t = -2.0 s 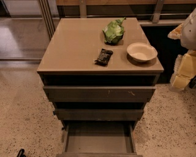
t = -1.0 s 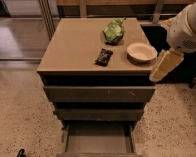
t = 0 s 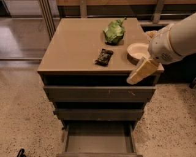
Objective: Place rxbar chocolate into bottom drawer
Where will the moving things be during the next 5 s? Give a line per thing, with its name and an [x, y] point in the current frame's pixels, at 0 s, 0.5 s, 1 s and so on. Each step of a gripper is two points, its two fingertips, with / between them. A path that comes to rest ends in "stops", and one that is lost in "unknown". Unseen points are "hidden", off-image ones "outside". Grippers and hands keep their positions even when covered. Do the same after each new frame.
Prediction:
robot gripper with yellow fingers: [130, 82]/[144, 34] [115, 75]/[134, 30] [111, 74]/[131, 30] [106, 71]/[123, 32] [100, 68]/[113, 34] [99, 69]/[113, 36] [99, 71]/[112, 39] [97, 71]/[111, 41] [95, 69]/[107, 40] [97, 69]/[109, 42] [99, 69]/[110, 45]

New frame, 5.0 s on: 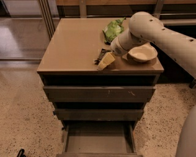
black rxbar chocolate bar: [104, 57] [104, 57] [102, 59] [102, 60] [101, 60] [100, 59] [100, 55] [107, 57] [109, 58] [110, 59] [115, 77]
robot gripper with yellow fingers: [99, 69]/[110, 45] [99, 69]/[108, 48] [99, 69]/[106, 51] [99, 68]/[105, 51] [99, 67]/[104, 52] [99, 65]/[104, 51] [100, 62]/[102, 47] [109, 66]/[108, 49] [111, 67]/[110, 50] [111, 69]/[111, 51] [114, 88]/[118, 68]

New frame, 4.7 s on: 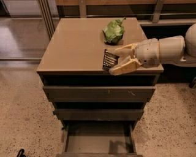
black rxbar chocolate bar: [111, 61] [117, 85] [120, 95] [121, 98] [122, 105] [123, 113] [122, 120] [121, 125] [121, 128] [119, 133] [118, 137]
robot gripper with yellow fingers: [111, 72]/[112, 52] [115, 95]/[121, 76] [117, 105]/[124, 86] [118, 108]/[125, 90] [118, 114]/[126, 98] [118, 121]/[127, 108] [118, 126]/[127, 116] [118, 131]/[126, 121] [117, 133]/[125, 125] [116, 138]/[124, 131] [115, 141]/[123, 136]

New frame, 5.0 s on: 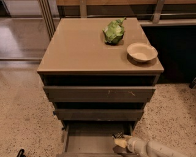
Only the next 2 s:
robot gripper with yellow fingers: [115, 141]/[123, 136] [113, 141]/[121, 137] stops

